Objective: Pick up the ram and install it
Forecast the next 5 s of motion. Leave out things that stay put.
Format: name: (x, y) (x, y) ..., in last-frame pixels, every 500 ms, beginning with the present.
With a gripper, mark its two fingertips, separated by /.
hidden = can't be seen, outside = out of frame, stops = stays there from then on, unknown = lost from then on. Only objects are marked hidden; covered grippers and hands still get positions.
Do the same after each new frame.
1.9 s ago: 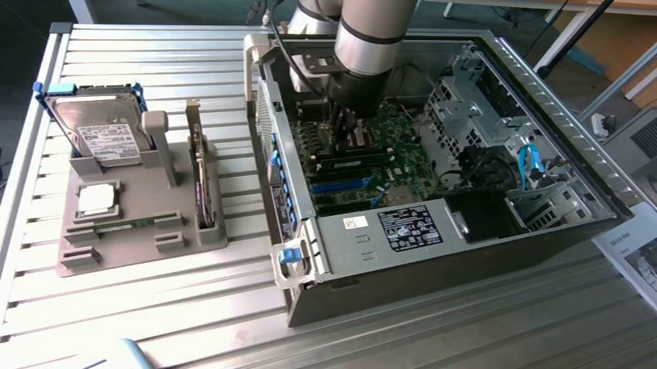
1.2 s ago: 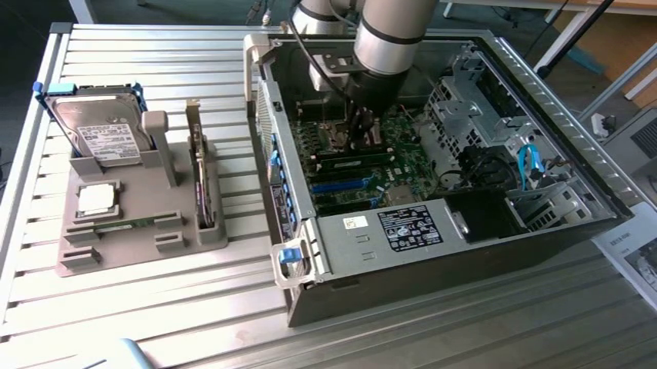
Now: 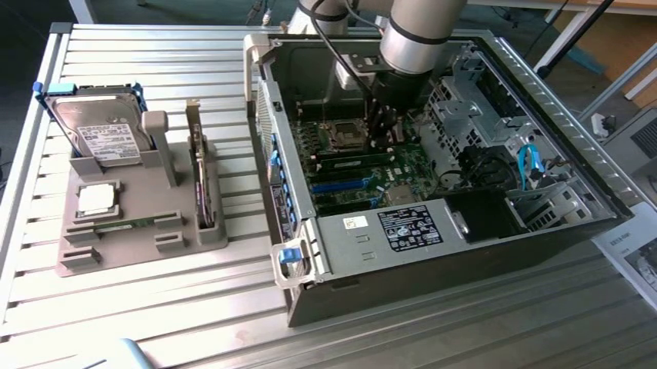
black robot gripper: (370, 147)/(375, 148) (370, 147)/(375, 148) (372, 143)/(377, 144) (375, 138)/(380, 139) (376, 134)/(381, 135) (378, 129)/(383, 130) (381, 123)/(386, 124) (383, 118)/(389, 119) (386, 112)/(391, 113) stops

